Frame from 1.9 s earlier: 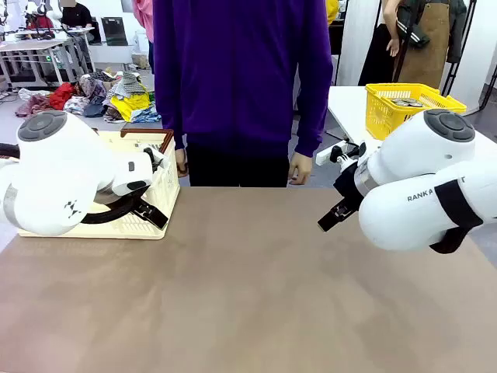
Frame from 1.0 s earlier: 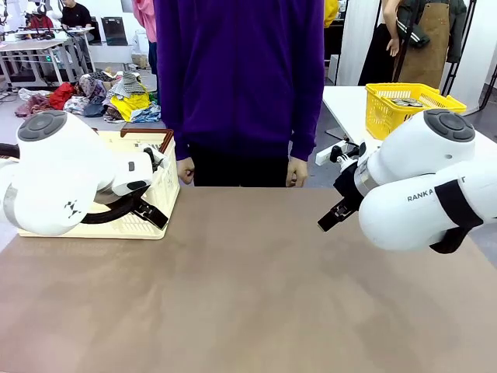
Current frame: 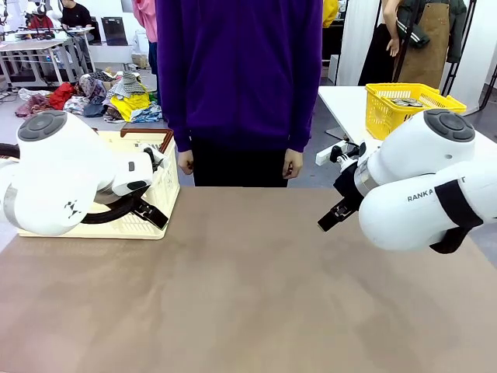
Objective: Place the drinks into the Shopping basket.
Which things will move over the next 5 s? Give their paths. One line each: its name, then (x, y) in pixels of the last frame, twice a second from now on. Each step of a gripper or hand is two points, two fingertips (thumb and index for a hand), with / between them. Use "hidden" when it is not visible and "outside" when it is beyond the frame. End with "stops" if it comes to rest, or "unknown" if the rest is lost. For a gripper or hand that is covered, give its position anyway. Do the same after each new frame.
hand on the left: (191, 168)/(188, 173) (191, 173)/(188, 178) (192, 178)/(189, 183) (192, 179)/(189, 184) (192, 179)/(189, 185) (195, 180)/(191, 185) (199, 181)/(195, 186) (207, 182)/(203, 187) (234, 184)/(229, 188) (244, 184)/(239, 189) (243, 183)/(239, 188)
hand on the right: (283, 173)/(287, 178) (283, 178)/(288, 182) (283, 182)/(289, 186) (283, 183)/(288, 186) (284, 184)/(289, 187) (288, 181)/(293, 184) (292, 176)/(296, 180) (305, 160)/(309, 163) (352, 98)/(361, 97) (394, 88)/(407, 84) (405, 93)/(418, 92)
robot's left gripper: (163, 223)/(138, 206) (163, 223)/(138, 206) (163, 223)/(138, 206) (169, 234)/(144, 222) (105, 146)/(94, 159) outside/(1, 153) outside outside stops
robot's right gripper: (346, 210)/(320, 226) (346, 210)/(320, 226) (346, 210)/(320, 226) (339, 222)/(316, 234) (404, 200)/(387, 186) outside outside outside stops

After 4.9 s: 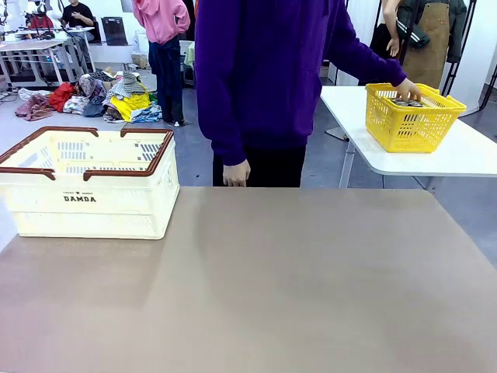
green and white drink can: (406, 118) (415, 76) (407, 51) (322, 136) (249, 228) (230, 252) (232, 252) stops
hand on the left: (245, 183)/(240, 188) (238, 183)/(233, 188) (226, 183)/(221, 189) (198, 180)/(195, 185) (182, 170)/(181, 175) (180, 166)/(179, 171) (181, 168)/(180, 173) (186, 174)/(183, 180) (198, 174)/(195, 180) (209, 172)/(206, 177) (210, 171)/(207, 177)
hand on the right: (405, 100)/(417, 100) (409, 64)/(421, 60) (395, 45)/(407, 38) (310, 123)/(327, 129) (241, 208)/(261, 226) (225, 231)/(243, 255) (236, 218)/(260, 235) (270, 192)/(281, 197) (302, 179)/(305, 183) (310, 182)/(314, 186) (309, 177)/(312, 181)
robot's left gripper: outside outside outside outside outside outside outside outside (83, 153)/(72, 166) (138, 179)/(122, 176) (159, 186)/(133, 180)

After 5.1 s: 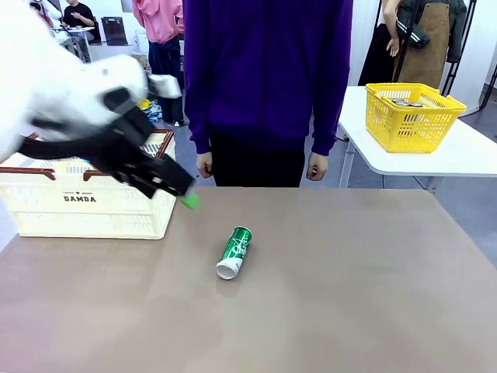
green and white drink can: (235, 253) (235, 253) (235, 253) (235, 253) (235, 253) (235, 253) (234, 253) (233, 253) (229, 246) (192, 212) (90, 179)
green and white drink can: (395, 118) (395, 118) (395, 118) (395, 118) (395, 117) (398, 79) (405, 66) (367, 104) (335, 130) (314, 139) (306, 156)
hand on the left: (210, 171)/(207, 177) (202, 177)/(198, 182) (207, 181)/(202, 185) (215, 182)/(210, 187) (216, 182)/(211, 187) (217, 183)/(211, 188) outside outside outside (196, 177)/(193, 183) (196, 176)/(193, 183)
hand on the right: (308, 175)/(311, 180) (299, 174)/(303, 178) (330, 133)/(336, 134) (371, 95)/(381, 93) (387, 99)/(401, 98) (392, 75)/(406, 66) (387, 68)/(407, 56) (354, 100)/(371, 98) (323, 124)/(349, 131) (303, 134)/(331, 144) (298, 151)/(325, 162)
robot's left gripper: (179, 193)/(147, 184) (231, 235)/(191, 217) (263, 235)/(223, 224) (268, 233)/(229, 225) (265, 243)/(232, 226) (262, 241)/(232, 226) (255, 250)/(224, 241) (253, 257)/(226, 250) (243, 251)/(227, 247) (229, 224)/(215, 221) (120, 184)/(112, 182)

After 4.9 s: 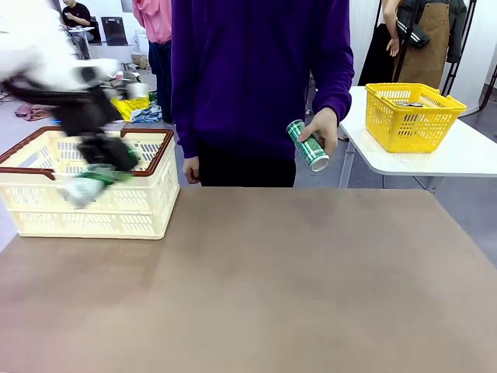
green and white drink can: (99, 178) (54, 183) (9, 189) (43, 129) (85, 126) (102, 152) (107, 168) (112, 180) (122, 191) (133, 199) (142, 200)
green and white drink can: (308, 145) (301, 198) (295, 250) stops
hand on the left: (196, 177)/(193, 183) (194, 173)/(191, 179) (192, 169)/(189, 175) (191, 169)/(188, 174) (192, 171)/(189, 177) (199, 177)/(196, 183) (208, 176)/(204, 182) (213, 172)/(210, 179) (213, 172)/(209, 178) (210, 172)/(207, 179) (205, 174)/(202, 180)
hand on the right: (300, 140)/(326, 152) (291, 194)/(321, 202) (282, 249)/(316, 252) (276, 249)/(314, 254) (300, 221)/(322, 227) (312, 184)/(319, 188) (307, 176)/(312, 179) (305, 183)/(310, 186) (303, 182)/(308, 186) (300, 180)/(305, 185) (296, 179)/(300, 182)
robot's left gripper: (151, 186)/(140, 184) (26, 194)/(25, 197) (38, 197)/(36, 199) (63, 126)/(55, 129) (118, 125)/(106, 128) (121, 149)/(109, 150) (122, 173)/(110, 173) (123, 181)/(111, 181) (126, 181)/(107, 180) (129, 171)/(99, 169) (113, 136)/(88, 146)

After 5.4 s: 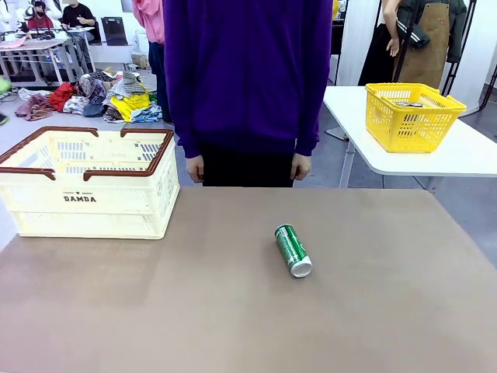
robot's left gripper: (24, 85)/(20, 112) outside outside outside outside outside (108, 102)/(89, 134) (263, 202)/(215, 207) (267, 200)/(220, 206) (291, 206)/(241, 214) (343, 233)/(297, 239)

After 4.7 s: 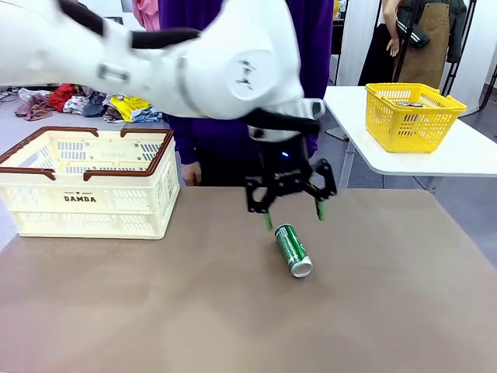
green and white drink can: (293, 251) (293, 251) (293, 251) (293, 251) (293, 251) (293, 251) (293, 251) (293, 251) (293, 248) (287, 215) (259, 197)
robot's left gripper: (313, 213)/(266, 221) (350, 233)/(306, 238) (327, 218)/(288, 219) (326, 218)/(288, 219) (316, 226)/(279, 227) (311, 247)/(276, 248) (309, 256)/(275, 257) (304, 257)/(281, 257) (303, 256)/(283, 257) (304, 230)/(283, 232) (276, 192)/(252, 194)

